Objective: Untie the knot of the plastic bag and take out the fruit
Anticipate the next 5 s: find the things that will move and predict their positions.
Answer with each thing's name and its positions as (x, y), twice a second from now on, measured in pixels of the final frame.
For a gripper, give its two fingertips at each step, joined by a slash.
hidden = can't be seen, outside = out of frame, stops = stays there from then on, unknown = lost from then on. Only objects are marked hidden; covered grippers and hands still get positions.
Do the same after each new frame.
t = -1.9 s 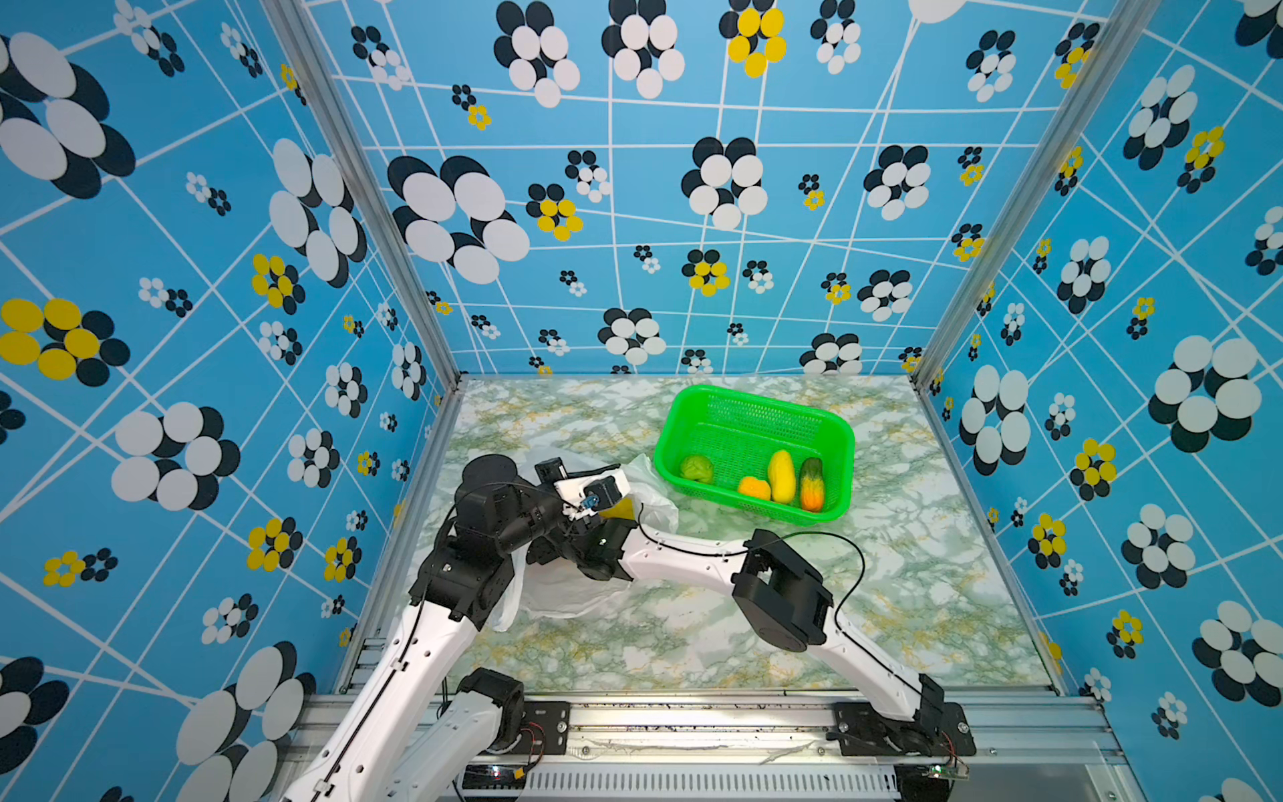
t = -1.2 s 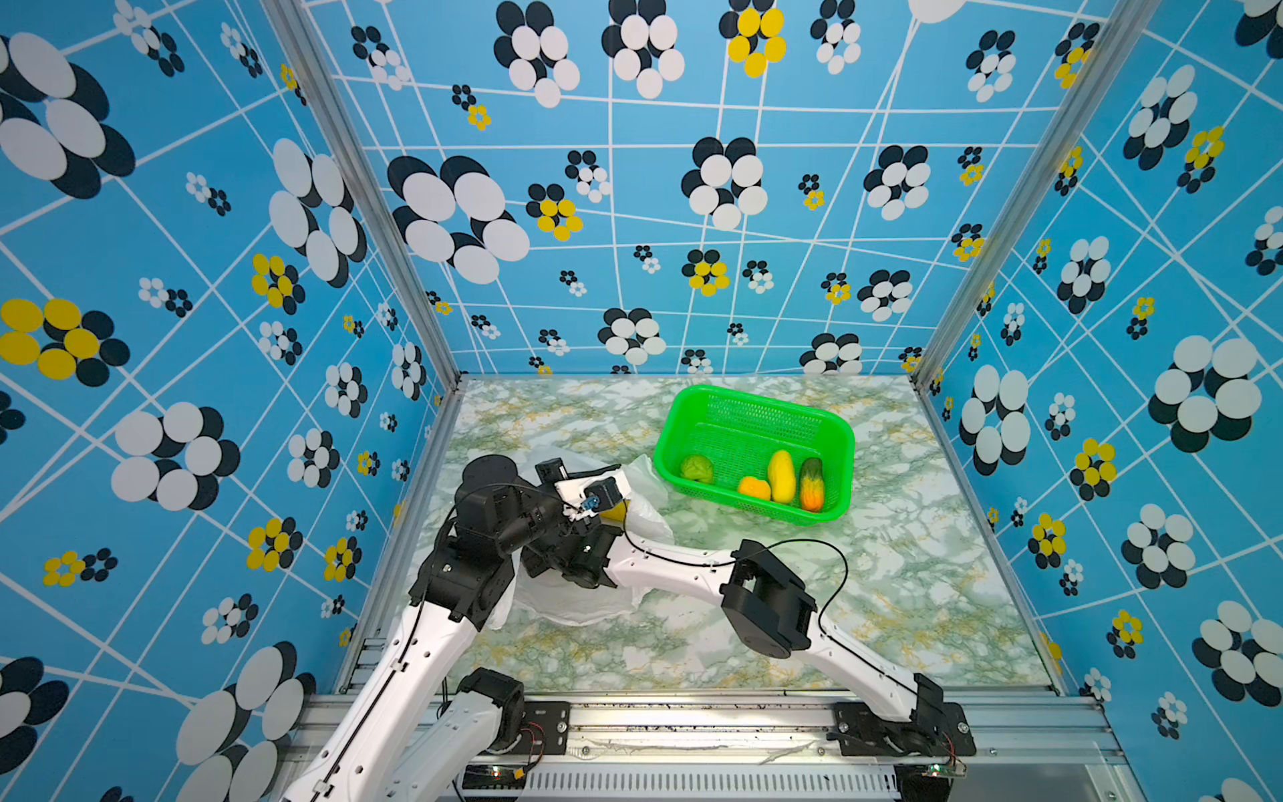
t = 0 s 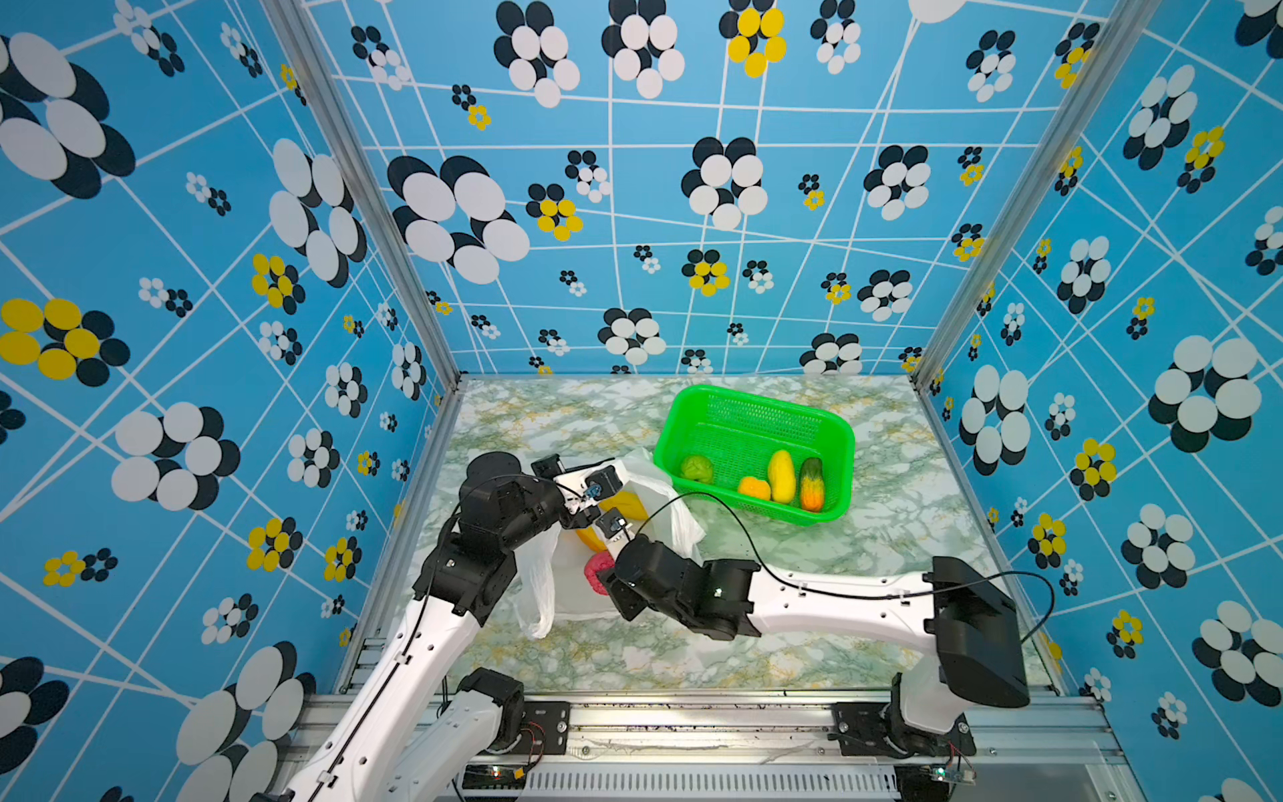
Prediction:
red fruit: (603, 573) (662, 527) (778, 462) hidden hidden hidden hidden (786, 491) stops
robot's right gripper: (598, 575)/(619, 556) (654, 532)/(678, 514) (775, 454)/(804, 452) (785, 456)/(810, 460) (785, 486)/(810, 496) (780, 481)/(815, 499) (767, 468)/(796, 475) (712, 516)/(738, 490) (617, 616)/(632, 573) (596, 615)/(604, 579) (588, 611)/(601, 569)

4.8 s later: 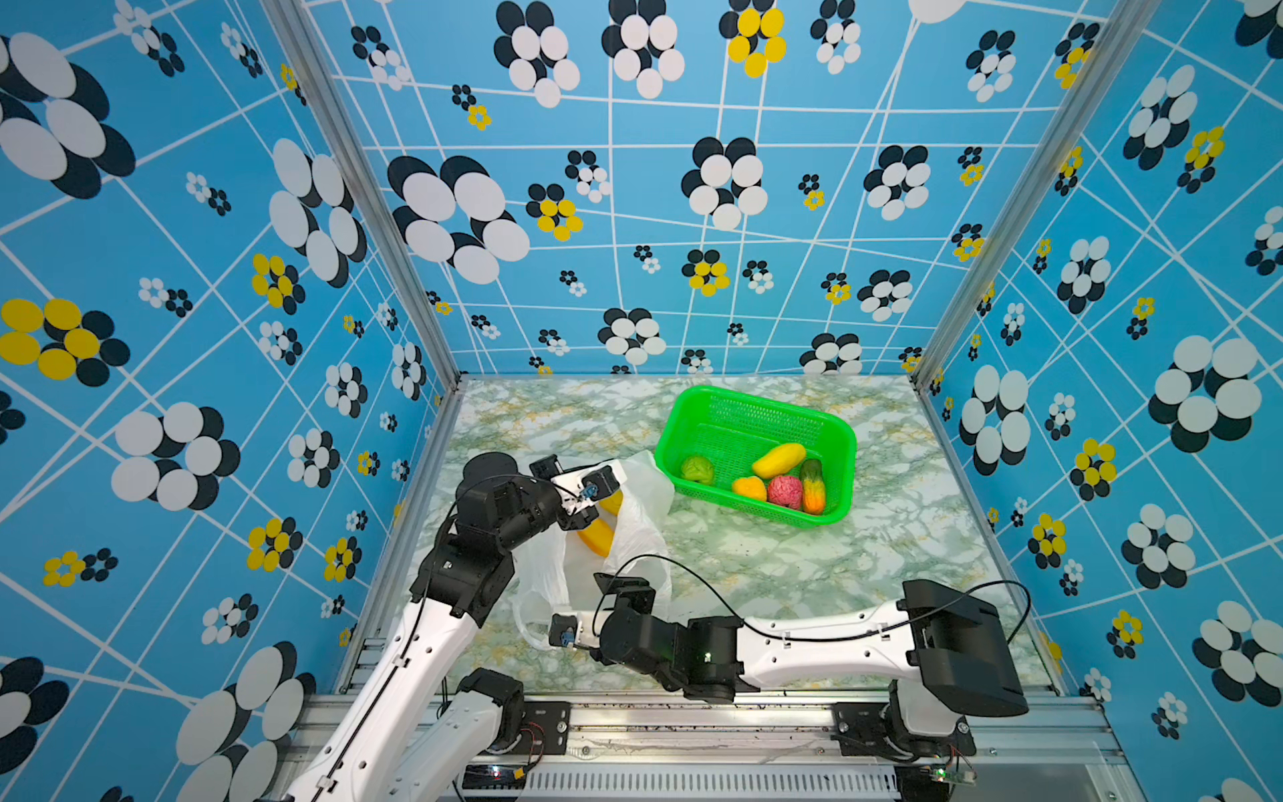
long orange mango: (597, 535) (597, 535) (597, 535) (598, 535) (599, 535) hidden hidden hidden (595, 535) (617, 518) (683, 475)
robot's right gripper: (588, 615)/(597, 576) (608, 592)/(630, 543) (590, 584)/(603, 552) (596, 593)/(617, 552) (601, 559)/(623, 530) (586, 560)/(612, 524) (593, 544)/(610, 520) (608, 546)/(621, 529) (602, 564)/(614, 547) (618, 550)/(633, 534) (670, 505)/(689, 494)

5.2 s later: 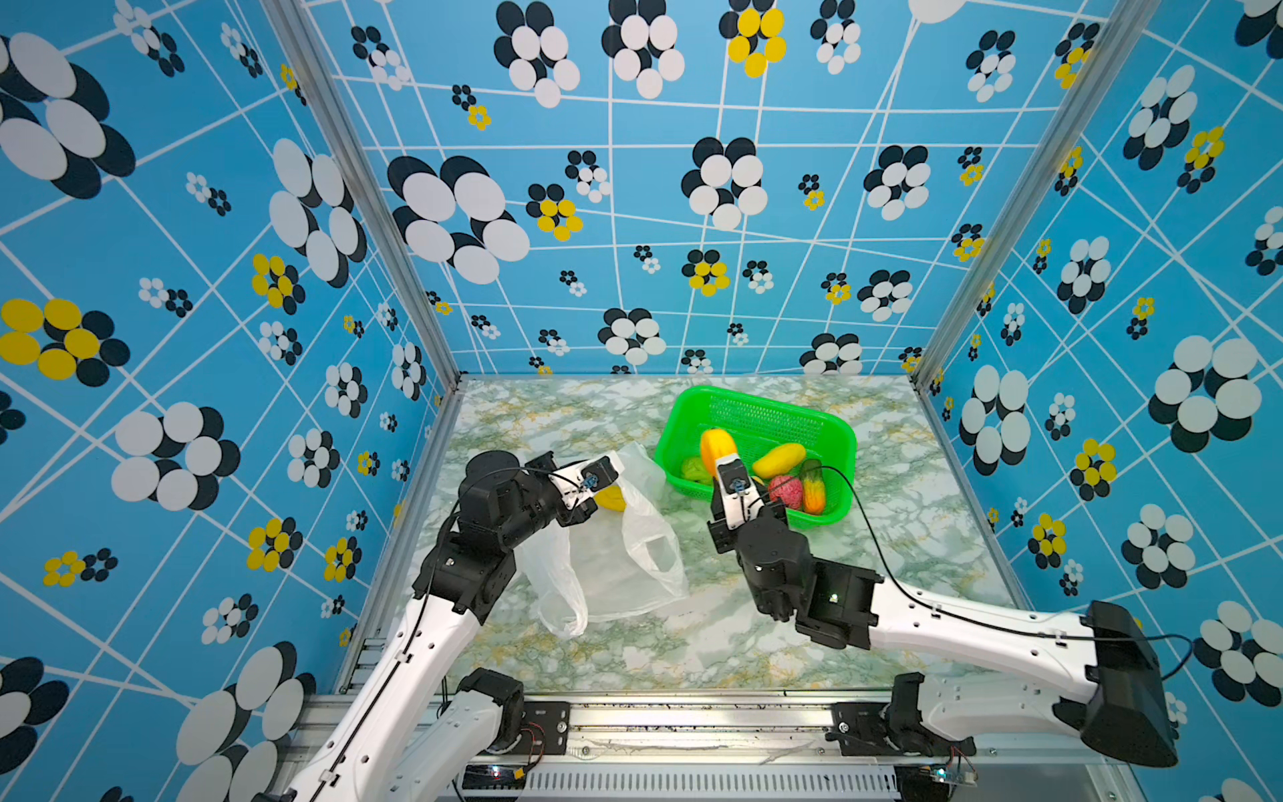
long orange mango: (718, 453) (810, 435) hidden hidden (792, 489) stops
robot's left gripper: (604, 456)/(605, 457) (604, 456)/(605, 457) (604, 456)/(605, 457) (604, 456)/(605, 457) (604, 456)/(605, 457) (605, 456)/(606, 458) (611, 468)/(612, 469) (616, 473)/(617, 475) stops
robot's right gripper: (715, 480)/(735, 473) (799, 455)/(820, 458) (784, 478)/(800, 483) (775, 481)/(806, 493) (780, 472)/(811, 486) (712, 501)/(738, 485) (604, 609)/(621, 576) (578, 594)/(596, 564) (570, 584)/(600, 547) (590, 589)/(626, 550) (567, 559)/(599, 535)

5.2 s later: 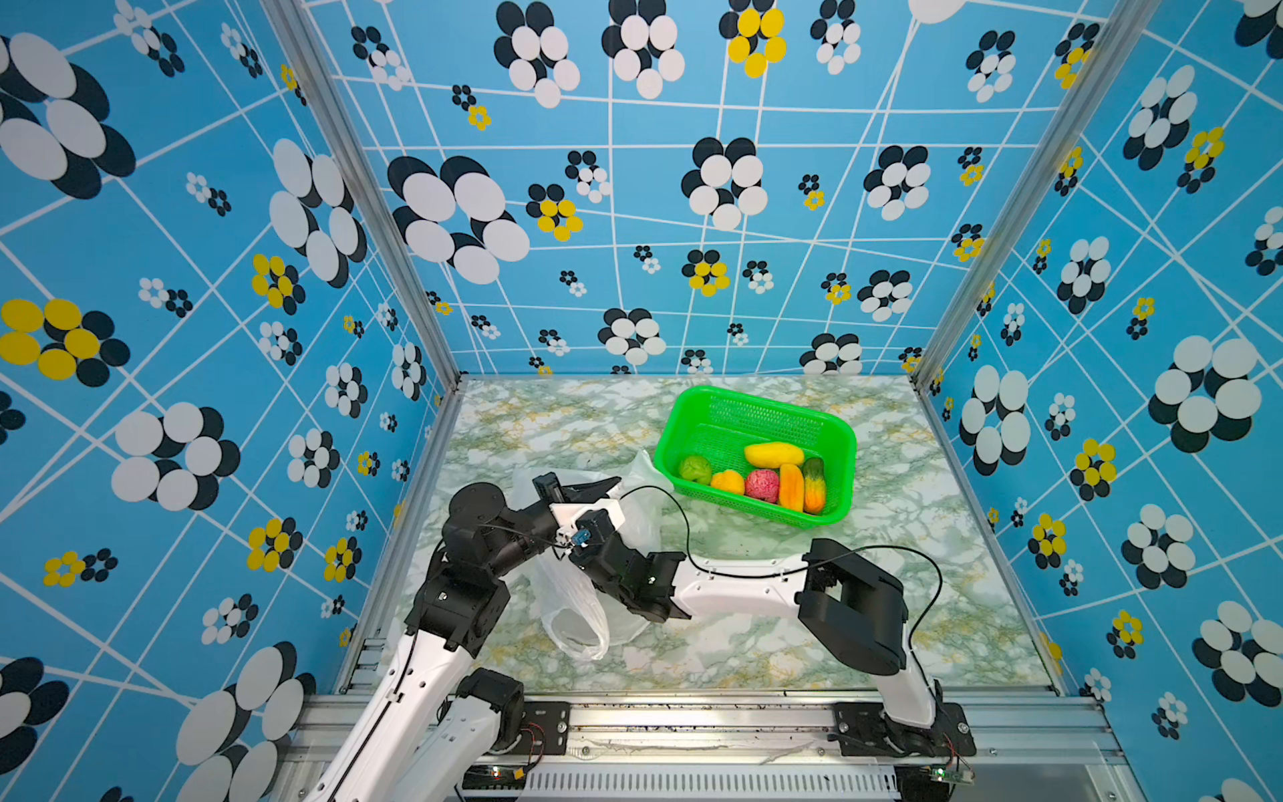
white plastic bag: (593, 559) (585, 545) (582, 547) (579, 547) (576, 545) (574, 541) (577, 541) (586, 543) (594, 545) stops
round golden fruit: hidden hidden hidden hidden hidden hidden hidden hidden (623, 557) (737, 485) hidden
robot's left gripper: (619, 478)/(619, 480) (623, 485)/(623, 487) (624, 488)/(624, 489) (624, 488)/(624, 489) (620, 481)/(621, 483) (619, 481)/(620, 483) (615, 477)/(616, 478) (604, 461)/(605, 463) stops
robot's right gripper: (549, 561)/(587, 535) (536, 539)/(578, 515) (541, 535)/(579, 510) (539, 534)/(562, 518) (550, 534)/(567, 521) (523, 524)/(565, 503) (548, 526)/(574, 514) (565, 520)/(593, 507) (596, 579)/(623, 553) (719, 474)/(753, 463) (776, 461)/(807, 467)

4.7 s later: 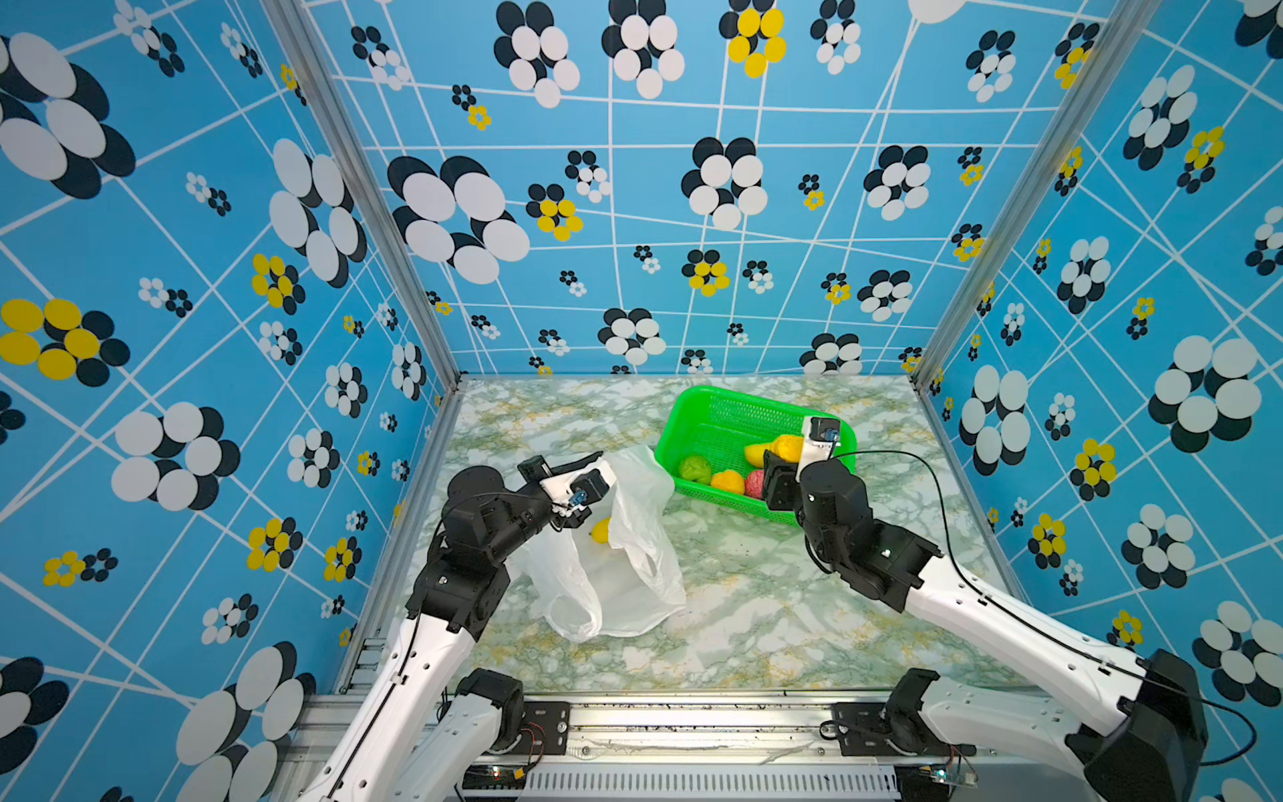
round golden fruit: (790, 451) hidden (802, 505) stops
robot's right gripper: (766, 454)/(799, 455) (793, 465)/(822, 474) (784, 484)/(820, 499) (793, 474)/(831, 492) (800, 484)/(825, 496) (796, 484)/(825, 497) (723, 492)/(752, 480) (605, 594)/(622, 561) (585, 595)/(595, 572) (599, 597)/(620, 559) (591, 564)/(618, 530)

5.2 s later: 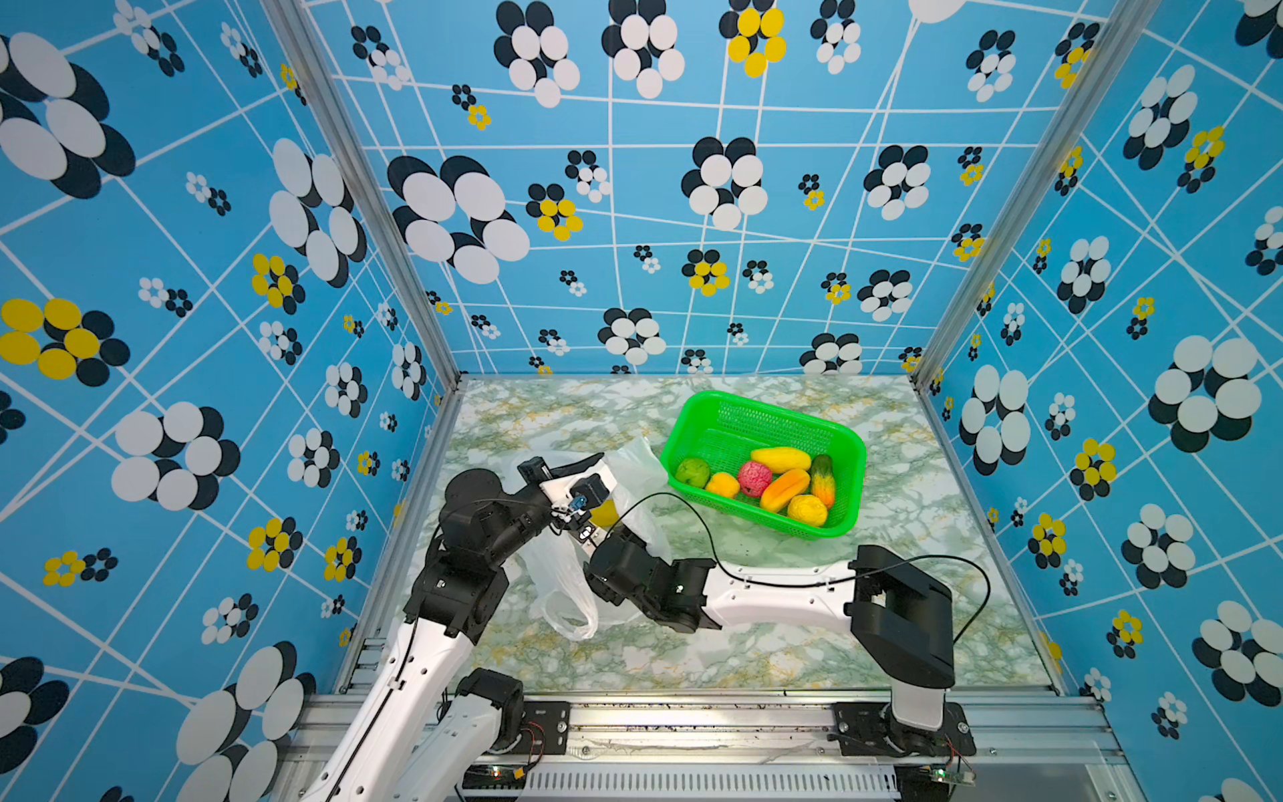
white plastic bag: (591, 541) (588, 537) (583, 533) (588, 533) (589, 529) (591, 526) (593, 528) (595, 531) (618, 515) (629, 523) (635, 537)
yellow lemon-like fruit: (603, 513) (603, 511) hidden hidden hidden hidden hidden hidden (618, 495) (642, 497) (674, 499)
robot's left gripper: (601, 454)/(602, 456) (601, 455)/(602, 456) (607, 462)/(608, 464) (609, 466)/(610, 467) (610, 466)/(610, 468) (609, 465)/(610, 467) (587, 445)/(588, 447) (566, 435)/(567, 437) (584, 440)/(585, 442) stops
robot's right gripper: (587, 563)/(614, 531) (577, 534)/(616, 501) (586, 523)/(617, 491) (601, 503)/(629, 476) (615, 499)/(626, 488) (605, 505)/(616, 496) (607, 547)/(618, 537) (620, 551)/(630, 541) (619, 520)/(630, 511) (625, 543)/(634, 532) (666, 523)/(676, 513)

